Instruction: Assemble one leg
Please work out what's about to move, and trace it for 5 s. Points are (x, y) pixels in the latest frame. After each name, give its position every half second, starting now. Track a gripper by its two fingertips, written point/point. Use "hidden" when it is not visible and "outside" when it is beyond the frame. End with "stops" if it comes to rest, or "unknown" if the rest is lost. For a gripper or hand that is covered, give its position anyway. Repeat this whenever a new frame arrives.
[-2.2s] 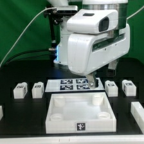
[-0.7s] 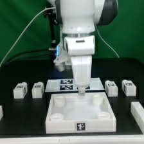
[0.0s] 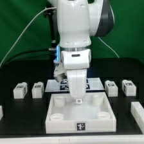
white square tabletop: (80, 113) (79, 113) (83, 116) (98, 120) (107, 122) stops
gripper: (79, 102)/(78, 97) (78, 100)/(78, 99) (79, 100)/(79, 99) (98, 105)/(97, 104) (102, 108)/(101, 107) (102, 112)/(100, 104) (102, 113)/(99, 103) (102, 108)/(101, 99) (117, 83)/(128, 77) (123, 80)/(141, 75) (124, 82)/outside

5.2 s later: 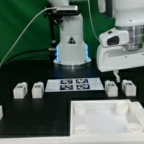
white table leg: (129, 88) (129, 88) (129, 88) (129, 88) (130, 88) (130, 87) (129, 80) (126, 58) (122, 54) (118, 51) (119, 64)
gripper: (122, 81)/(143, 78) (125, 83)/outside (124, 88)/outside (122, 89)/(142, 87) (128, 89)/(137, 88) (128, 89)/(137, 88) (125, 82)/(135, 80) (123, 52)/(134, 50) (118, 46)/(130, 45) (111, 36)/(125, 35) (111, 50)/(125, 48)

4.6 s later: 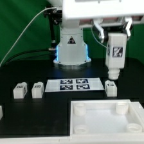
white table leg: (116, 55) (122, 71) (137, 96) (137, 102) (137, 107) (137, 109) (139, 108) (136, 110) (135, 113) (136, 115) (136, 115)
gripper: (109, 38)/(123, 37) (114, 55)/(128, 54) (130, 86)/outside (128, 94)/(142, 92) (129, 96)/(142, 93) (132, 95)/outside (132, 95)/outside (129, 97)/(142, 94) (128, 101)/(142, 99) (128, 104)/outside (121, 105)/outside

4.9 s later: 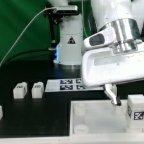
gripper: (121, 105)/outside (121, 105)/outside (125, 106)/outside (120, 106)/outside (127, 105)/outside (128, 103)/(143, 101) (133, 100)/outside (130, 100)/outside (120, 104)/outside (126, 109)/outside (132, 107)/outside

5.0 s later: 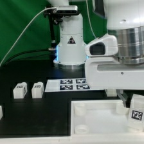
white table leg: (137, 115) (135, 114) (135, 114) (135, 114) (134, 114) (133, 115) (133, 115) (135, 115) stops
gripper: (132, 107)/outside (133, 106)/(143, 111) (130, 107)/(143, 110) (120, 109)/outside (121, 112)/outside (127, 110)/(142, 109) (130, 107)/(137, 112) (128, 105)/(143, 115) (122, 108)/outside (122, 111)/outside (129, 109)/outside

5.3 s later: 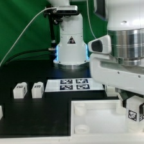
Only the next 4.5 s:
gripper: (129, 108)/(143, 112) (132, 107)/(137, 114) (123, 107)/outside (117, 112)/outside (128, 111)/outside (127, 111)/(142, 113) (134, 106)/(139, 114) (133, 105)/(137, 116) (128, 104)/outside (123, 109)/outside

